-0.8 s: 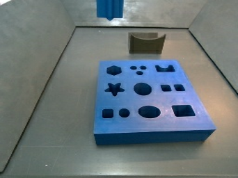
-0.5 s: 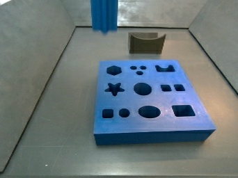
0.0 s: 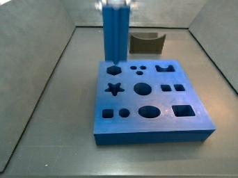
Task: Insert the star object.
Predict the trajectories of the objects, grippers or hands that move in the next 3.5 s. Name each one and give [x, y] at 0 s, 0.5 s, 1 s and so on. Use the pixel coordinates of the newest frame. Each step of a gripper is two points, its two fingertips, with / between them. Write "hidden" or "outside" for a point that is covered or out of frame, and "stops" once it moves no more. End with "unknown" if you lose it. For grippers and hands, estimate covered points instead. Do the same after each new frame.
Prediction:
blue star peg: [116, 34] [114, 50] [112, 65] [114, 70] [117, 73] [119, 75] [117, 76] [114, 77]
blue shape-sorting board: [147, 99] [148, 99] [149, 100] [150, 101] [153, 102] [155, 104] [152, 103] [148, 102]
robot gripper: [106, 10]/[126, 10] [105, 29]/[123, 29] [104, 48]/[121, 48] [106, 53]/[123, 54] [108, 55]/[126, 56] [110, 58]/[128, 59] [108, 59]/[126, 60] [105, 61]/[123, 61]

